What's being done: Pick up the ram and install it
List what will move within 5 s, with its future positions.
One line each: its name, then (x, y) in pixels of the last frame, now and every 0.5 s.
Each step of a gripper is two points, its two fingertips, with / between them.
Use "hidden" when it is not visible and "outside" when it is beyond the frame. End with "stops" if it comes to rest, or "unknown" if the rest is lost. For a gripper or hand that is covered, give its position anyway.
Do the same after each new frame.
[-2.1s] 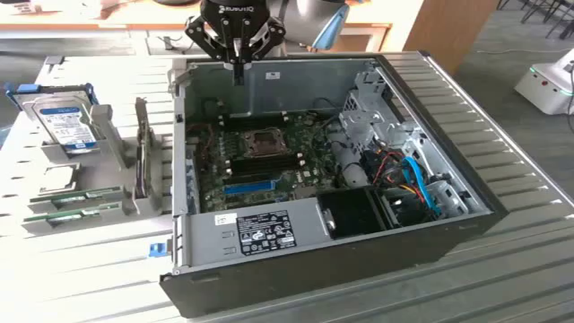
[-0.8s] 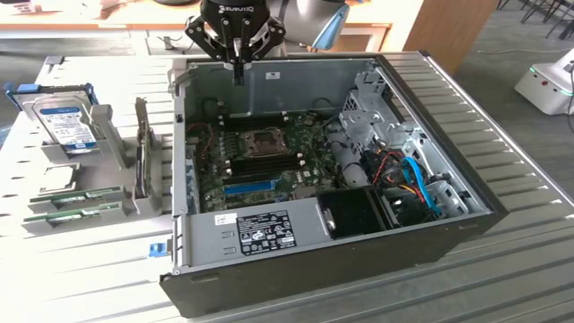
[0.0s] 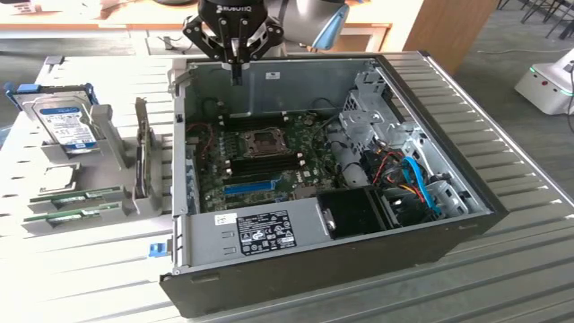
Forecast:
black Robotiq two-finger gripper: (235, 85)/(239, 85) (231, 85)/(236, 85) (226, 85)/(231, 85) (221, 86)/(225, 86) (215, 86)/(219, 86) (209, 86)/(214, 86) (204, 86)/(208, 86) (197, 87)/(202, 87) (191, 87)/(195, 87) (184, 88)/(189, 88) (178, 88)/(183, 88)

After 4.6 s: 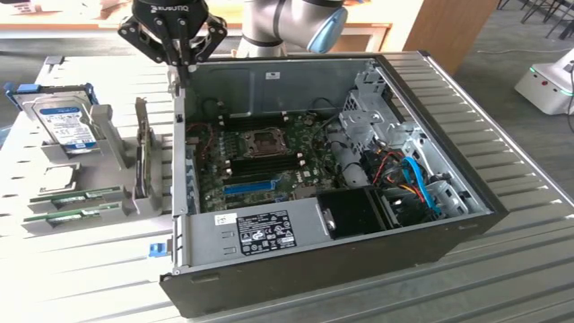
black Robotiq two-finger gripper: (183, 88)/(187, 88) (177, 89)/(182, 88) (171, 89)/(177, 88) (165, 89)/(170, 89) (158, 89)/(163, 89) (151, 90)/(156, 89) (143, 90)/(149, 90) (136, 91)/(141, 90) (127, 91)/(133, 91) (119, 92)/(124, 91) (110, 92)/(116, 92)

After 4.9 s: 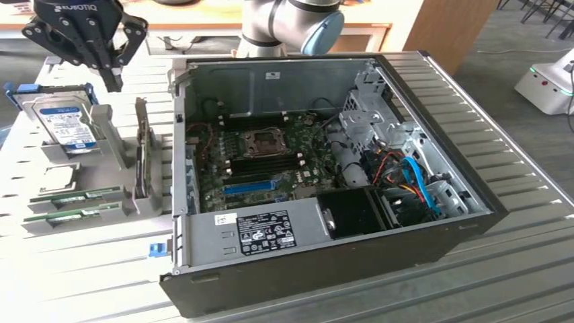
black Robotiq two-finger gripper: (112, 92)/(117, 92) (103, 92)/(108, 92) (93, 93)/(99, 93) (84, 93)/(90, 93) (75, 94)/(81, 94) (67, 94)/(73, 94) (58, 95)/(64, 95) (49, 95)/(55, 95) (40, 96)/(46, 96) (31, 97)/(38, 96) (26, 97)/(32, 96)

